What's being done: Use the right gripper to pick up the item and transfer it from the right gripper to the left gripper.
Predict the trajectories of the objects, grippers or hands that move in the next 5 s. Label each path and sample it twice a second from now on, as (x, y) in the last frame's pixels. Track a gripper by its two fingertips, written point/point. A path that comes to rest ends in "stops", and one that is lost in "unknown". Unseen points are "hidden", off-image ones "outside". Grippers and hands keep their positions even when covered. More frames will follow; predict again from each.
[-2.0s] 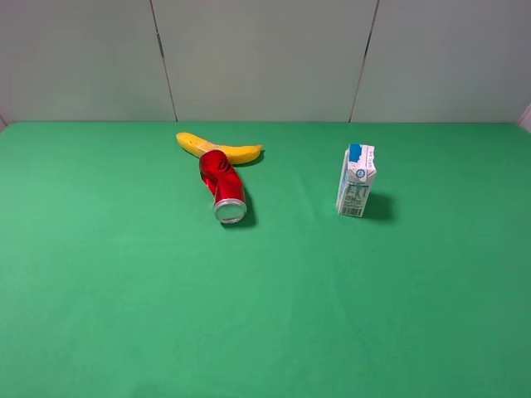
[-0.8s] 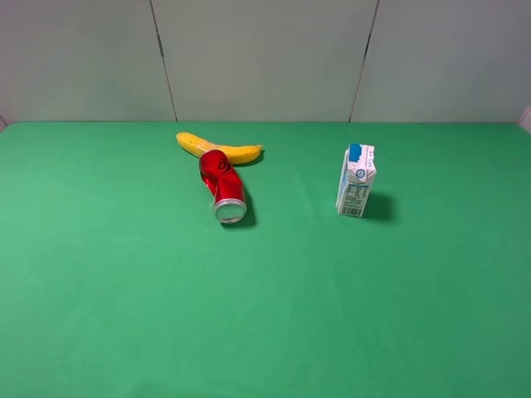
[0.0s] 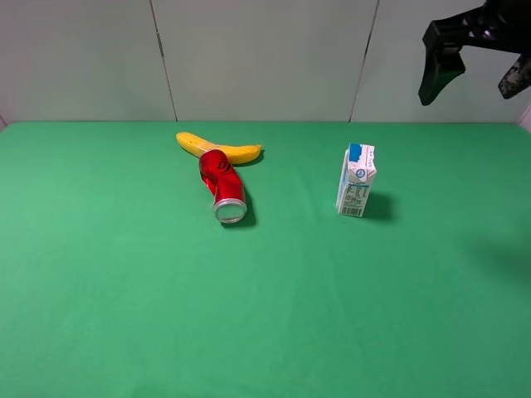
white and blue milk carton: (356, 180) (356, 180) (356, 180) (356, 180) (356, 180) (361, 179) (369, 151) (387, 107) (387, 78) (379, 60) (354, 55)
right gripper: (424, 102)/(504, 95) (367, 137)/(432, 125) (342, 156)/(401, 145) (336, 169)/(390, 159) (343, 174)/(383, 166) (350, 174)/(378, 165) (358, 144)/(388, 133) (377, 101)/(415, 88) (379, 68)/(426, 56) (377, 47)/(424, 37) (356, 40)/(401, 31)

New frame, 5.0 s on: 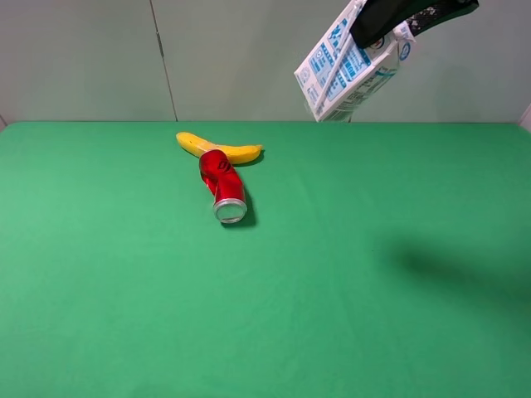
white and blue milk carton: (355, 56) (339, 50) (328, 47) (315, 43) (300, 52) (291, 70) (275, 81) (269, 88) (262, 85) (256, 82) (247, 88)
left gripper: outside outside (159, 159)/(145, 151) (188, 158)/(174, 150) (212, 160)/(185, 136) (223, 148)/(191, 116) (231, 146)/(203, 109) (245, 156)/(217, 110) (262, 155)/(232, 103) (261, 148)/(231, 93) (261, 150)/(231, 93)
right gripper: (357, 41)/(402, 32) (344, 34)/(390, 24) (336, 29)/(379, 20) (326, 22)/(366, 13) (313, 36)/(346, 26) (305, 62)/(325, 45) (291, 79)/(302, 52) (284, 88)/(291, 56) (279, 87)/(285, 53) (268, 86)/(274, 49) (257, 95)/(262, 55)

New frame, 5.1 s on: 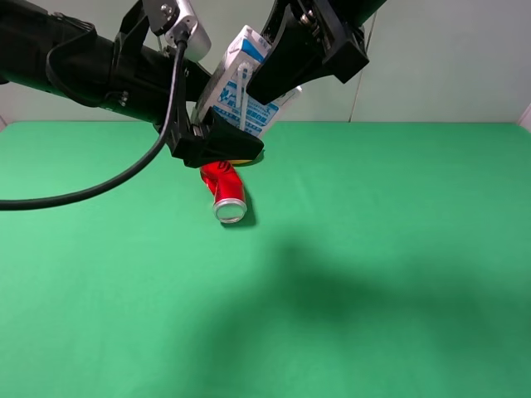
white and blue milk carton: (246, 90) (242, 88) (240, 83) (239, 81) (237, 78) (237, 75) (234, 70) (234, 70) (230, 109) (228, 131) (228, 131)
left gripper: (261, 151)/(231, 94) (262, 150)/(231, 94) (261, 144)/(235, 100) (259, 140)/(238, 104) (255, 136)/(236, 104) (253, 133)/(236, 102) (248, 127)/(232, 98) (248, 127)/(232, 98) (242, 161)/(228, 133) (239, 180)/(226, 153) (240, 181)/(227, 153)
right gripper: (255, 97)/(261, 56) (250, 96)/(256, 55) (248, 92)/(253, 51) (244, 92)/(250, 44) (236, 102)/(240, 24) (248, 105)/(250, 21) (297, 84)/(295, 17) (351, 42)/(340, 3) (393, 67)/(394, 36) (414, 170)/(437, 109) outside

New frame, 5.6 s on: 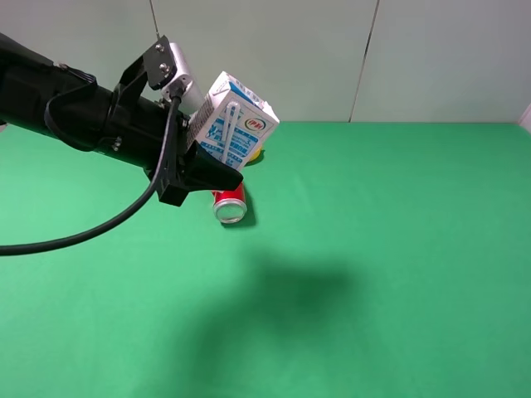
white and blue milk carton: (229, 132) (229, 132) (227, 128) (216, 114) (174, 81) (136, 90) (129, 132) (123, 174) (128, 178) (133, 171) (132, 182)
left gripper: (241, 182)/(227, 154) (241, 182)/(227, 154) (238, 178)/(222, 151) (227, 162)/(206, 138) (192, 122)/(162, 105) (157, 123)/(123, 114) (148, 160)/(114, 153) (139, 197)/(106, 192) (142, 198)/(110, 194) (146, 191)/(114, 187) (151, 189)/(105, 184)

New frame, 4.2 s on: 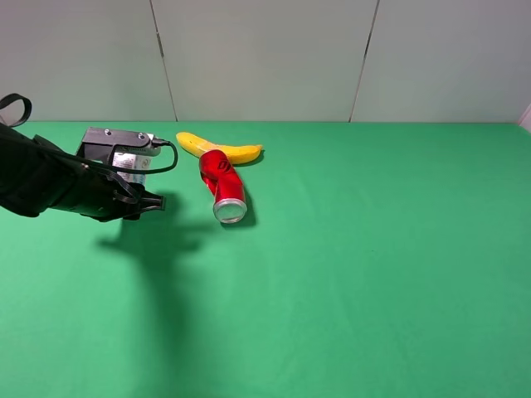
white and blue milk carton: (133, 171) (133, 172) (132, 188) (131, 197) stops
left gripper: (146, 191)/(114, 187) (146, 191)/(114, 187) (154, 188)/(99, 182) (163, 190)/(96, 184) (173, 184)/(104, 175) (148, 172)/(75, 159) (49, 203)/(9, 190) outside outside outside outside

